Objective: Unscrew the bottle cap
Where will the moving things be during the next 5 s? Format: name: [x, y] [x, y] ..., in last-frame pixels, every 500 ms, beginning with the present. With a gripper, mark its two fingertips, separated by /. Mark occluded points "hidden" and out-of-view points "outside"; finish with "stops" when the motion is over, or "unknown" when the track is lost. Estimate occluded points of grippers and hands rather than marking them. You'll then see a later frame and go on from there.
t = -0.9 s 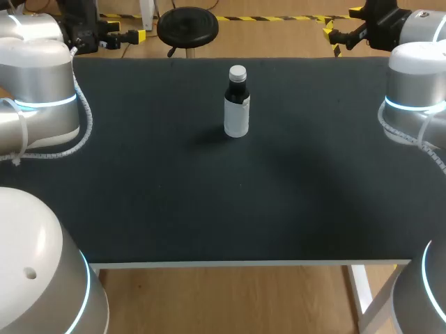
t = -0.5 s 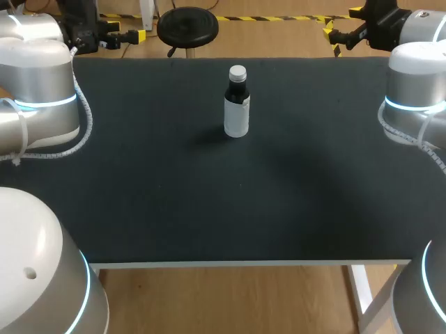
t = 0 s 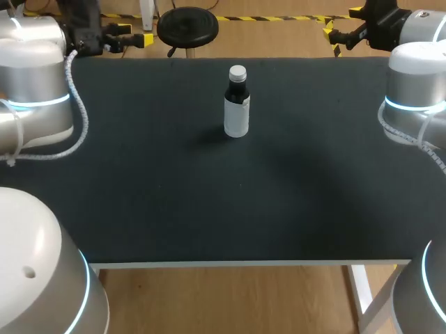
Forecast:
robot's left gripper: [133, 27]/[152, 35] [154, 40]/[161, 59] [183, 54]/[184, 74] [207, 63]/[203, 83] [224, 72]/[216, 92] [232, 72]/[224, 92] [240, 74]/[231, 93] [247, 75]/[236, 94] [249, 75]/[238, 94] [248, 79]/[242, 90] [241, 75]/[236, 84]

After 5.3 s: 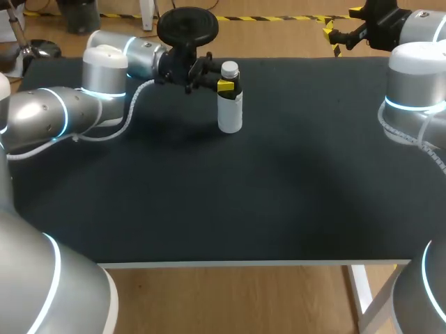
robot's right gripper: [324, 30]/[347, 12] [324, 30]/[347, 12] [324, 30]/[347, 12] [279, 34]/[298, 17] [245, 50]/[264, 33] [222, 62]/[242, 45] [215, 66]/[235, 50] [216, 66]/[233, 53] [218, 64]/[227, 58] [221, 64]/[226, 56] [218, 61]/[219, 52]

